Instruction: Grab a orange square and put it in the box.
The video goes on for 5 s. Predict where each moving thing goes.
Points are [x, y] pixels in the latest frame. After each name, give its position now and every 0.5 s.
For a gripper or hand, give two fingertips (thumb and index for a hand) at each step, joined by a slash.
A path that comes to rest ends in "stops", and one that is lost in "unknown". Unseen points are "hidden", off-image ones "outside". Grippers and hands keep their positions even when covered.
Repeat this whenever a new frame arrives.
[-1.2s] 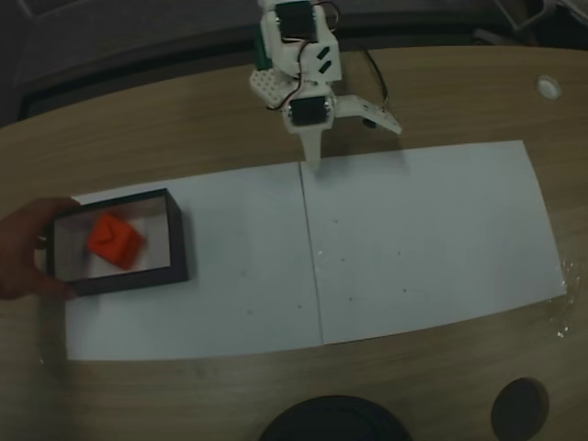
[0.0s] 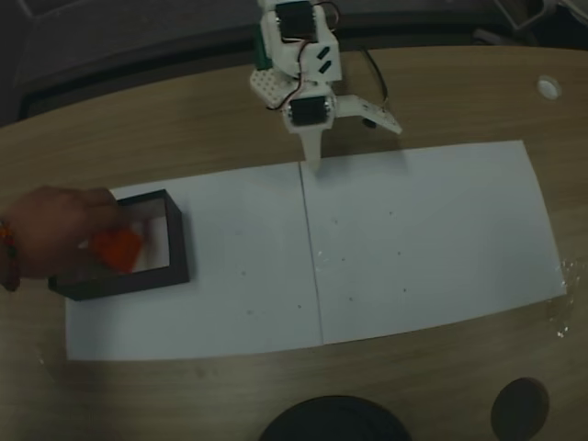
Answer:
orange block: [116, 245] [120, 246] [179, 250] [322, 258] [427, 270] [409, 280] stops
human hand: [97, 262]/[130, 220] [101, 257]/[127, 220] [165, 259]/[186, 222] [320, 269]/[340, 226] [434, 282]/[447, 232] outside outside outside outside outside outside
gripper: [318, 179]/[318, 179] [318, 179]/[318, 179] [318, 179]/[318, 179] [318, 179]/[318, 179] [318, 179]/[318, 179] [318, 179]/[318, 179] [318, 179]/[318, 179] [379, 168]/[369, 171] [433, 182]/[405, 172] [415, 256]/[391, 224] [418, 269]/[394, 235]

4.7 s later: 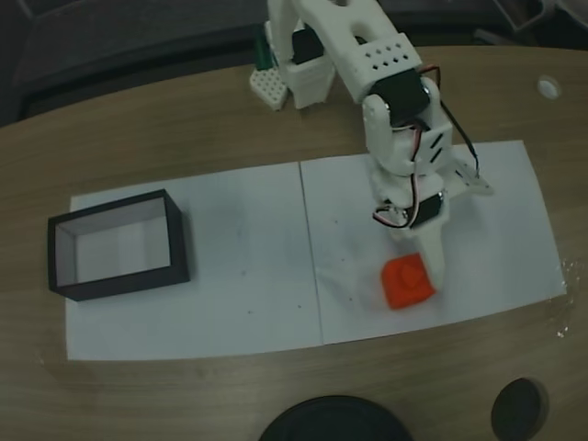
orange block: [409, 280] [408, 280] [371, 278] [249, 258] [126, 238] [114, 238] [119, 248] stops
gripper: [419, 261]/[395, 228] [416, 272]/[395, 241] [393, 286]/[384, 268] [119, 283]/[128, 268] [79, 236]/[90, 223] [107, 252]/[117, 237] [100, 252]/[119, 227] [185, 159]/[186, 158] [329, 57]/[329, 57] [327, 70]/[327, 70] [335, 178]/[334, 178]

